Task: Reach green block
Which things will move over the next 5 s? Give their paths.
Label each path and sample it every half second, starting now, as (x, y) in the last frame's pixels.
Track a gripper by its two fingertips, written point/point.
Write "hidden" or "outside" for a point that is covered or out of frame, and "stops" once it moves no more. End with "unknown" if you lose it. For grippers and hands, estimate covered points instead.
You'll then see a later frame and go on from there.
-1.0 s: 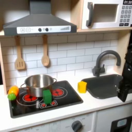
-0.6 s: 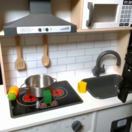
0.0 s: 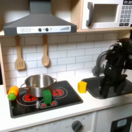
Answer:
gripper: (103, 97)/(115, 93) (89, 93)/(100, 90) (76, 90)/(87, 87) (65, 87)/(76, 85) (56, 86)/(67, 83) (48, 86)/(59, 84) (42, 90)/(53, 88) (41, 93)/(51, 90) (42, 94)/(53, 92) (41, 97)/(51, 94) (41, 99)/(51, 96)

